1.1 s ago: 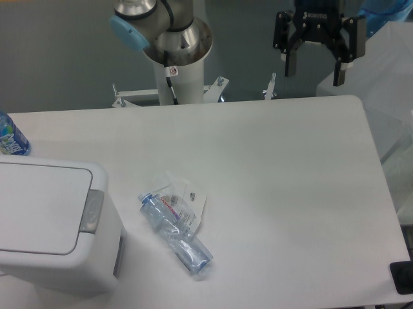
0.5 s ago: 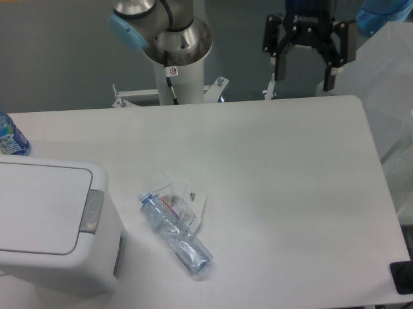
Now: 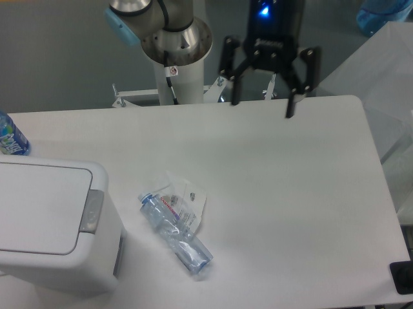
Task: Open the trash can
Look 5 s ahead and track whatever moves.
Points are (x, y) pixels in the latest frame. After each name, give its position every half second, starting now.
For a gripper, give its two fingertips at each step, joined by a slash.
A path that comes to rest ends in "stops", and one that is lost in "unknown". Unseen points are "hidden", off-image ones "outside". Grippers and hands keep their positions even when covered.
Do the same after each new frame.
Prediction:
gripper: (279, 137)/(227, 124) (227, 168)/(170, 156) (179, 194)/(126, 176) (157, 210)/(103, 193) (139, 226)/(85, 209) (142, 235)/(89, 220) (143, 239)/(90, 224) (140, 243)/(89, 228) (139, 246)/(88, 231) stops

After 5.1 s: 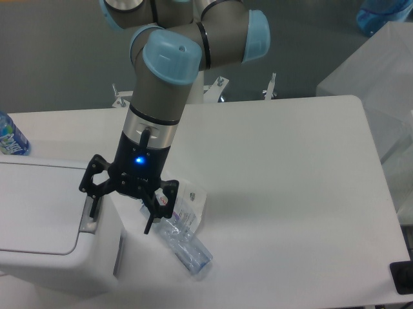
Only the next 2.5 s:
white trash can lid: (41, 208) (41, 208) (41, 208) (19, 192) hidden hidden
gripper: (139, 249)/(88, 233) (140, 250)/(89, 235) (140, 250)/(89, 235) (140, 250)/(90, 235) (142, 252)/(92, 237) (170, 252)/(113, 239)

